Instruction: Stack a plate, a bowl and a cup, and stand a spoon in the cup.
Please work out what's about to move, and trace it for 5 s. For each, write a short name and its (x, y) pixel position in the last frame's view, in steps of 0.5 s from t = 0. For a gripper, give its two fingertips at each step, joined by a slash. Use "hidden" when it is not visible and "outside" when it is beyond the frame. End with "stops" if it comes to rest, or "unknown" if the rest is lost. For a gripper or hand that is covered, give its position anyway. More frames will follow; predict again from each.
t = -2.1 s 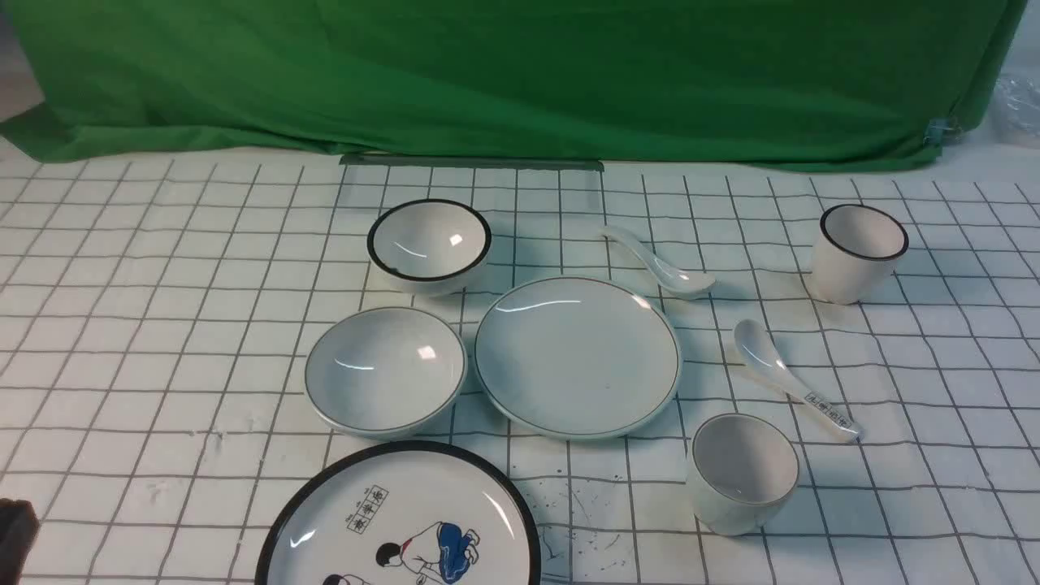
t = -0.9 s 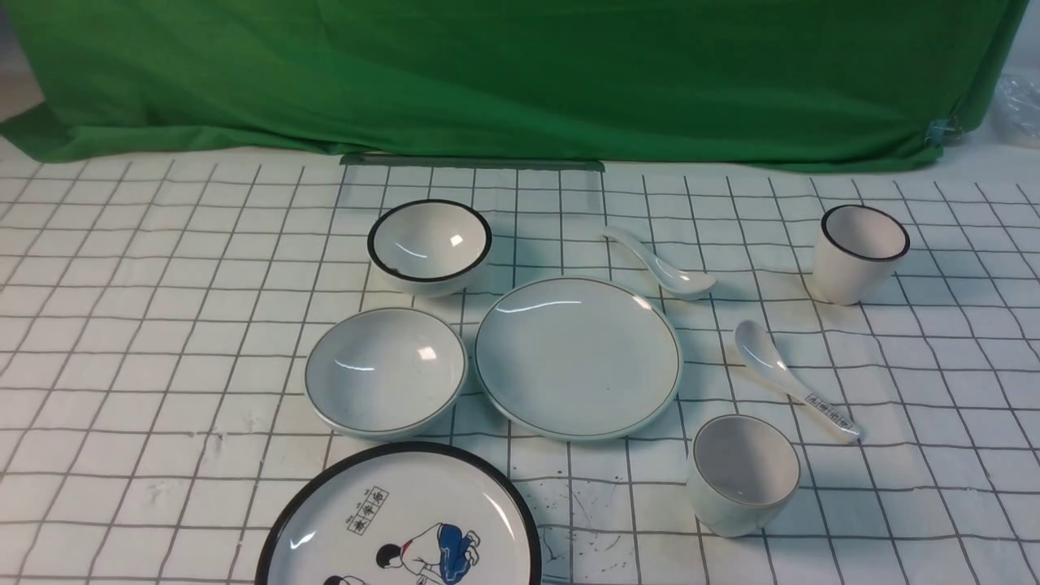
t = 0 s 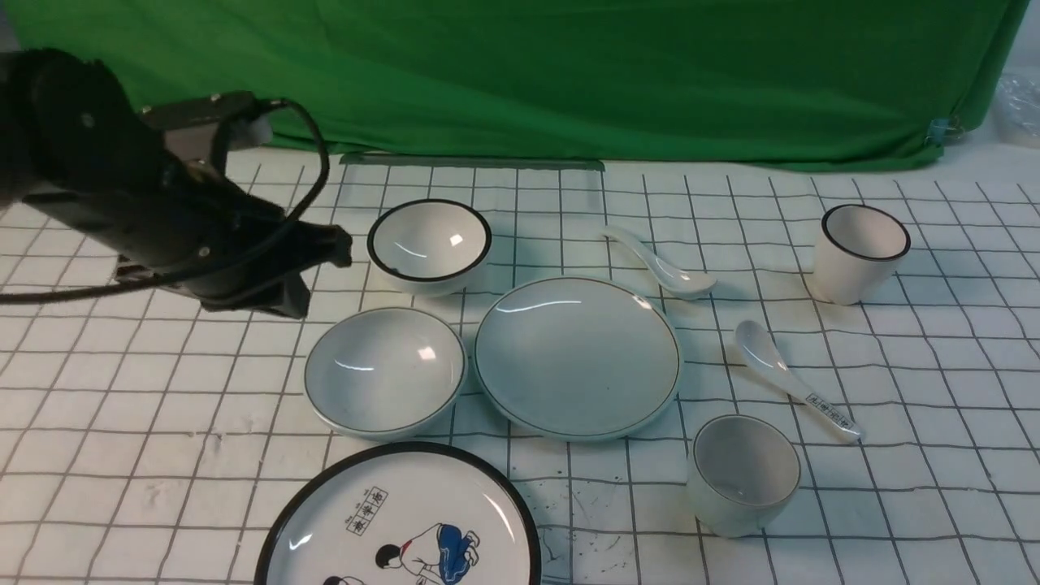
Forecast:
pale thin-rimmed bowl: (385, 372) (385, 372) (387, 346) (452, 341) (517, 336) (582, 332) stops
pale thin-rimmed cup: (743, 474) (743, 474) (743, 474) (743, 474) (743, 474) (743, 474) (666, 335) (608, 291) (587, 315) stops
robot's left gripper: (300, 302)/(301, 302) (297, 357)/(348, 356) (324, 335)/(328, 334) (524, 319)/(528, 318) (526, 332)/(531, 332) (511, 329)/(552, 325) (473, 196)/(475, 197) (379, 219)/(379, 219) (381, 204)/(381, 204) (374, 220)/(374, 220) (362, 241)/(362, 241)
robot's right gripper: outside (954, 445)/(972, 444) (948, 409)/(970, 407) (921, 384)/(944, 382) (802, 425)/(853, 409) (756, 465)/(802, 449) (737, 268)/(745, 265) (620, 276)/(628, 272) (608, 261)/(636, 246) (642, 186)/(672, 173) (616, 251)/(652, 236)

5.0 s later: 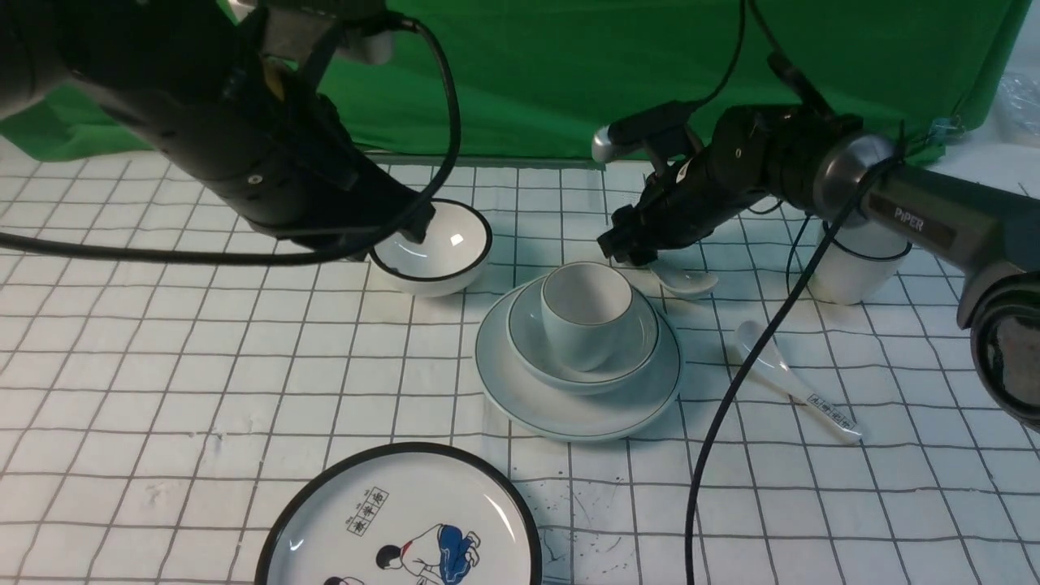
plain white ceramic spoon: (660, 265) (695, 128) (666, 98) (588, 191) (569, 232) (570, 253) (570, 259) stops
robot's left gripper: (362, 241)/(362, 241) (362, 240)/(362, 240) (352, 164)/(352, 164) (330, 159)/(331, 159) (326, 178)/(326, 178) (326, 178)/(326, 179) (318, 170)/(319, 170) (174, 153)/(175, 153) (68, 395)/(68, 395) (95, 447)/(96, 447) outside
robot's right gripper: (616, 251)/(652, 236) (656, 161)/(672, 157) (574, 59)/(595, 52) (563, 158)/(583, 152) (542, 198)/(563, 192) (539, 209)/(564, 199) (696, 183)/(719, 172) outside outside outside outside

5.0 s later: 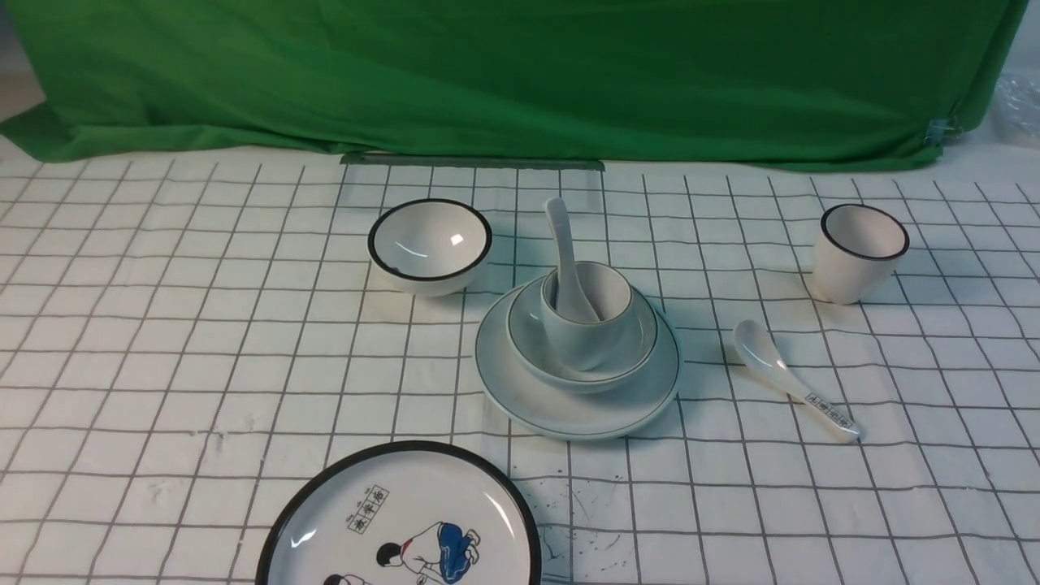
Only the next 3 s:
robot's left gripper: outside (6, 510)/(7, 510) (5, 510)/(5, 510) outside/(0, 509) stops

